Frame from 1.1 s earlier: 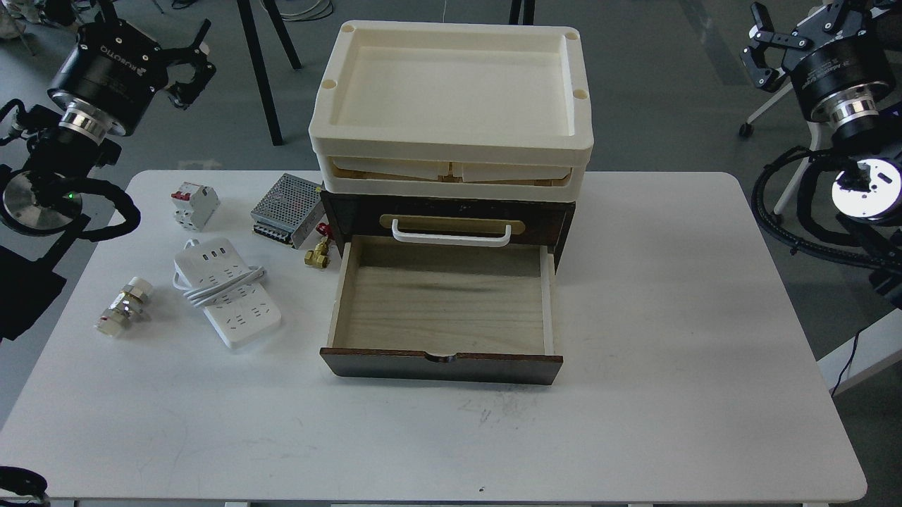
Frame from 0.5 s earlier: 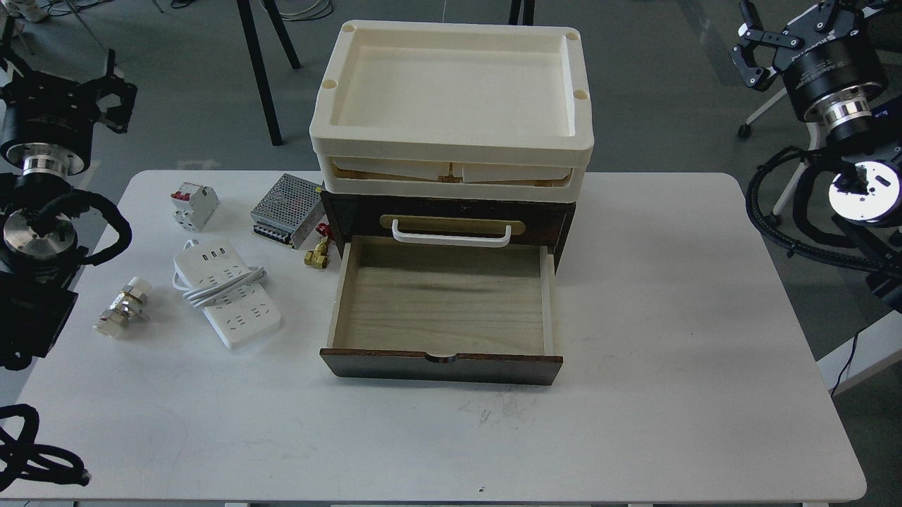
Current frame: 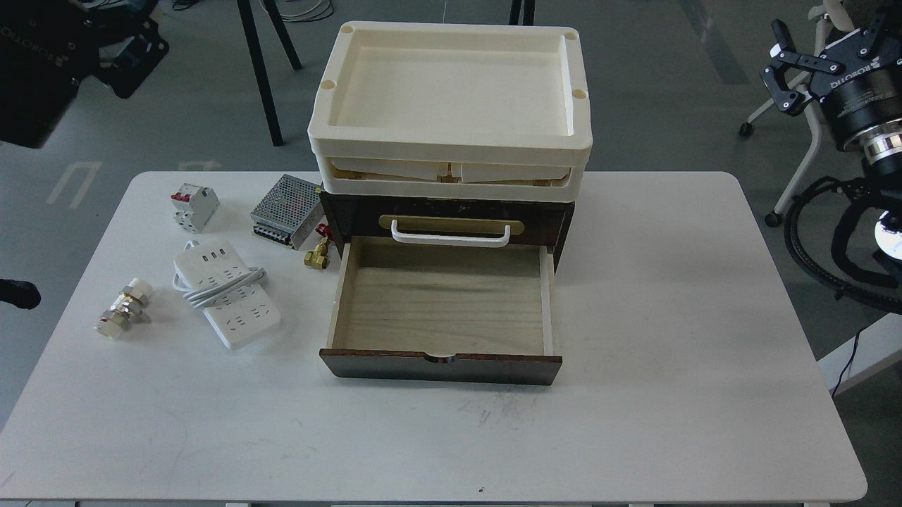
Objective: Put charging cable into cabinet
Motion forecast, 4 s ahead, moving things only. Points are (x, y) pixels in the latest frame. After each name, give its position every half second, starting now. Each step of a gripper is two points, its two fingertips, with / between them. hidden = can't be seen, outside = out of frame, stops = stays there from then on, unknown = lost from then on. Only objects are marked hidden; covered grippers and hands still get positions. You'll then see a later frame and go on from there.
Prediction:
white power strip with coiled cable: (225, 293) (225, 293) (225, 293) (225, 293) (235, 287) (337, 259) (406, 280) (421, 303) (440, 324)
robot's left gripper: outside (220, 266)/(179, 251) (241, 286)/(206, 264) (234, 283)/(227, 279) (230, 266)/(230, 266) (335, 228)/(335, 228) (390, 261)/(390, 261) (408, 267)/(388, 284) (361, 189)/(355, 223)
robot's right gripper: outside/(776, 21) outside/(819, 75) outside/(824, 94) outside/(824, 105) outside/(824, 113) outside/(833, 112) outside/(847, 112) stops

